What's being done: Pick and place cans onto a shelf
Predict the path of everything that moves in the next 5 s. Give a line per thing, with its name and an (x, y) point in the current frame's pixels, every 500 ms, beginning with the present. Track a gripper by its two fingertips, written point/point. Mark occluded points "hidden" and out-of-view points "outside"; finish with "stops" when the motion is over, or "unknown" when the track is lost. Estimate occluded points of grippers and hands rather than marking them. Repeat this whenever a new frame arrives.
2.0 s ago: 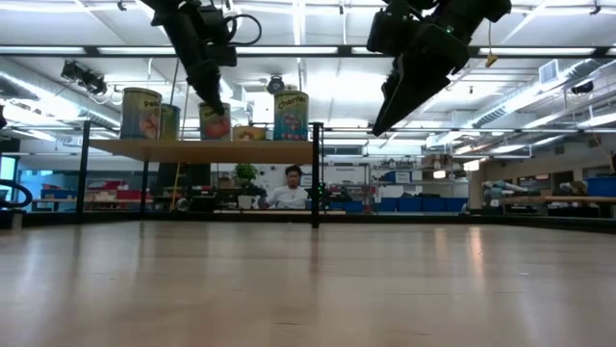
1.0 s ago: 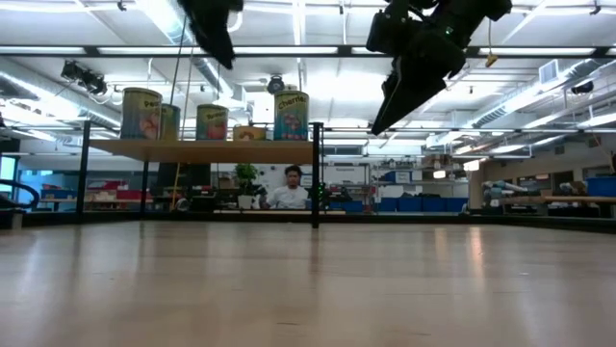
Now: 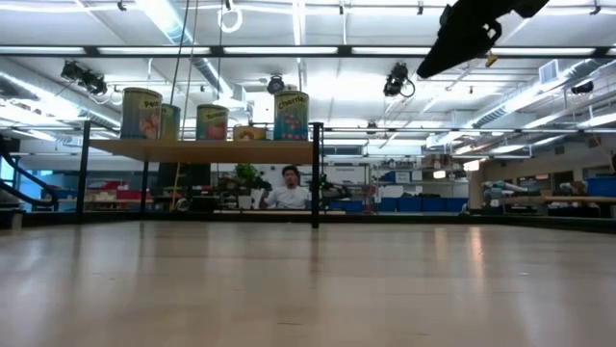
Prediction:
tomato can: hidden hidden hidden hidden hidden hidden hidden (211, 64) (176, 98) (174, 105) (179, 106)
robot's left gripper: outside outside outside outside outside outside (209, 62)/(193, 54) (210, 54)/(202, 50) (180, 89)/(164, 88) (180, 93)/(162, 94) (184, 93)/(167, 95)
robot's right gripper: (440, 44)/(420, 78) (419, 43)/(407, 77) (412, 43)/(402, 78) (417, 40)/(405, 78) (418, 40)/(405, 78) (425, 14)/(407, 66) (444, 15)/(415, 69) (390, 36)/(381, 68) (372, 62)/(369, 80) (371, 59)/(367, 77) (369, 58)/(366, 76)

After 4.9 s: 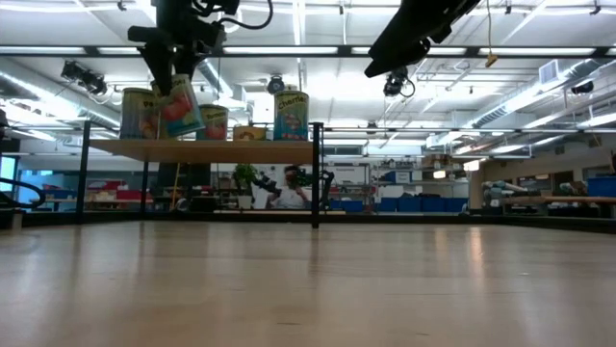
tomato can: (178, 106) (184, 108) (189, 112) (192, 112) stops
robot's left gripper: (184, 93)/(167, 95) (190, 95)/(173, 97) (196, 97)/(183, 100) (206, 97)/(191, 100) (206, 97)/(190, 100) (202, 96)/(188, 101) (205, 99)/(191, 101) (209, 103)/(197, 106) (208, 99)/(195, 105) (209, 98)/(194, 103) (208, 97)/(202, 93)

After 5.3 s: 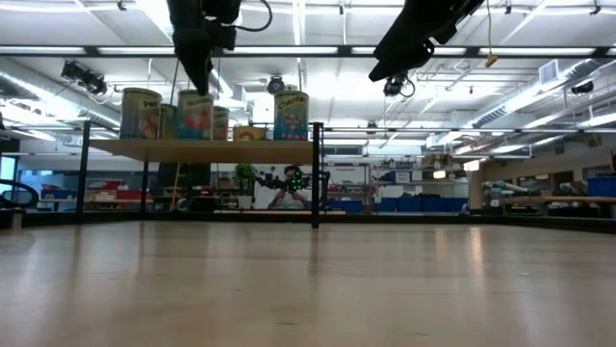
robot's left gripper: (206, 100)/(204, 95) (200, 82)/(200, 80) (189, 94)/(189, 100) (194, 94)/(193, 98) (196, 79)/(198, 79) (237, 31)/(237, 5) (220, 79)/(209, 55) (197, 136)/(185, 120) (204, 103)/(190, 84) (181, 78)/(148, 55) (169, 76)/(139, 53)
robot's right gripper: (375, 59)/(370, 80) (375, 59)/(370, 80) (375, 59)/(370, 80) (375, 59)/(370, 79) (363, 40)/(357, 58) (362, 26)/(348, 46) (408, 27)/(392, 51) (400, 58)/(396, 77) (423, 32)/(417, 44) (485, 32)/(485, 32) (488, 56)/(488, 57)

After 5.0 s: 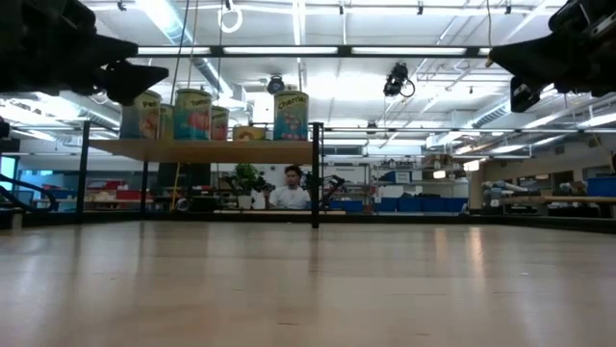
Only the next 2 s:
robot's right gripper: (488, 56)/(488, 57) (479, 94)/(478, 95) stops

